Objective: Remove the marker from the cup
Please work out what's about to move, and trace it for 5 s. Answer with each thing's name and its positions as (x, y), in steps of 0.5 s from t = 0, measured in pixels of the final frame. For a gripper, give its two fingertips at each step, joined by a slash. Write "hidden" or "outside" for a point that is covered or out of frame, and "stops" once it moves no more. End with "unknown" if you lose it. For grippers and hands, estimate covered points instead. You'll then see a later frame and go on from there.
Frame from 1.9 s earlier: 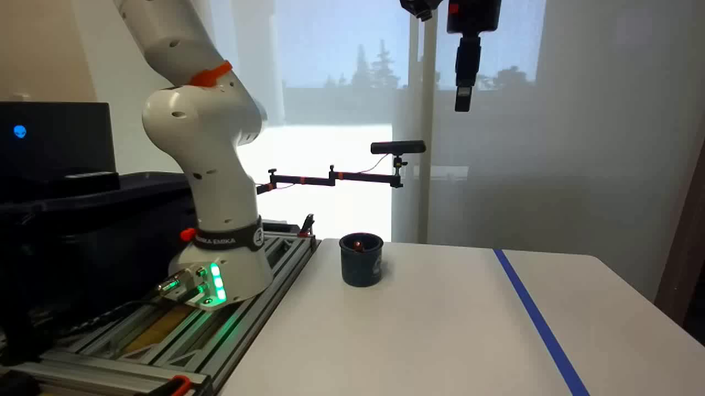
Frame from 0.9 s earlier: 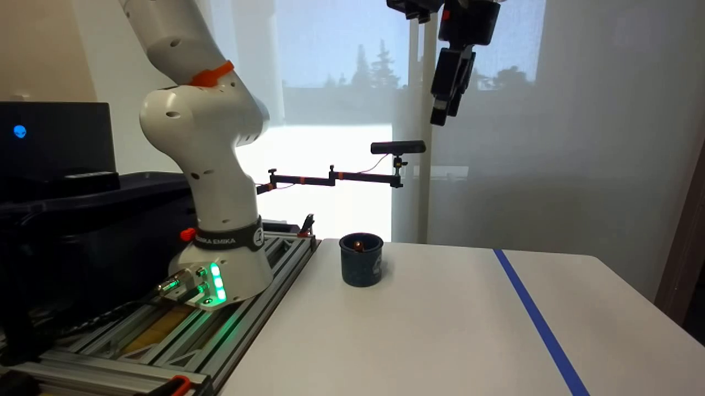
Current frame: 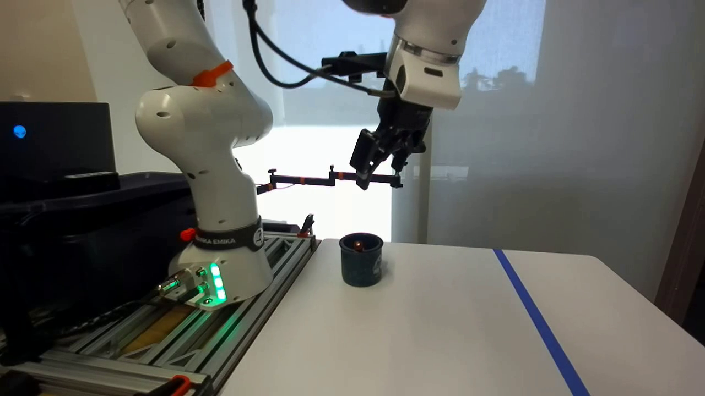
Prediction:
gripper: (361, 188)/(393, 171) (350, 208)/(383, 186) (354, 209)/(385, 187) (359, 236)/(396, 217) (354, 241)/(395, 231) (351, 243)/(392, 238) (343, 248)/(383, 244) (337, 247)/(376, 243) (342, 246)/(380, 240) (341, 247)/(380, 242) (334, 251)/(372, 246)

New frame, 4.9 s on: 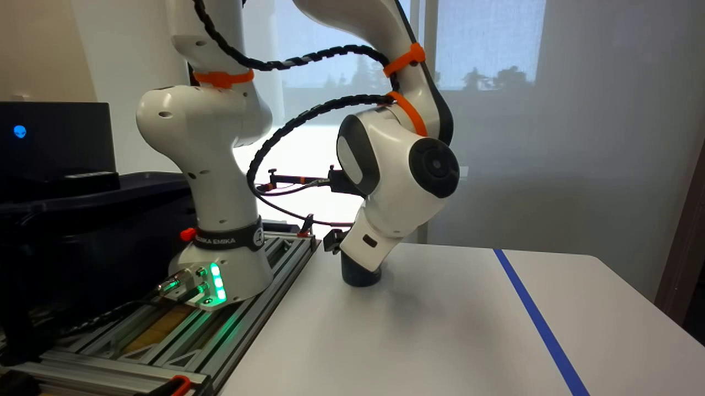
gripper: (334, 251)/(372, 246) (335, 250)/(372, 245) (333, 244)/(370, 240) (336, 244)/(364, 240) (341, 244)/(358, 241) (341, 246)/(357, 242) (347, 247)/(353, 245) (348, 248)/(349, 247) (343, 249)/(354, 246) (335, 245)/(365, 235) (330, 230)/(362, 217)

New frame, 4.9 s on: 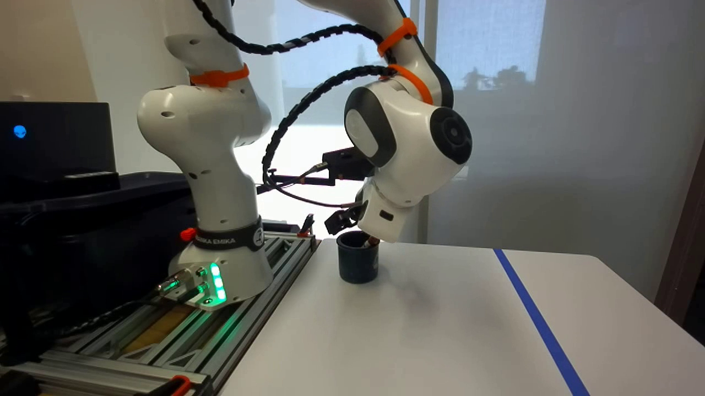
red-capped marker: (361, 253) (361, 253) (361, 253) (361, 253) (361, 253) (361, 253) (361, 253) (360, 251) (360, 251) (361, 249) (364, 234)
gripper: (332, 231)/(365, 219) (325, 224)/(352, 210) (340, 233)/(362, 215) (354, 244)/(371, 223) (359, 245)/(373, 224) (365, 244)/(373, 229) (370, 246)/(379, 228) (372, 242)/(376, 235) (372, 242)/(376, 235) (374, 241)/(376, 237) (375, 233)/(377, 229)

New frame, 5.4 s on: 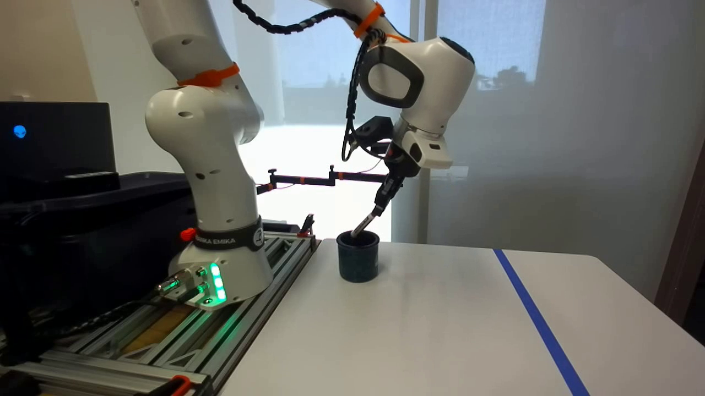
red-capped marker: (367, 221) (386, 206) (403, 215) (406, 241) (413, 280) (420, 301) (426, 308) (433, 308) (441, 305) stops
gripper: (376, 215)/(379, 211) (395, 198)/(398, 194) (412, 207)/(417, 204) (405, 243)/(412, 240) (411, 281)/(418, 279) (416, 317)/(424, 315) (429, 323)/(442, 318) (411, 315)/(439, 295) (396, 299)/(416, 268) (421, 275)/(423, 240) (427, 268)/(423, 233)

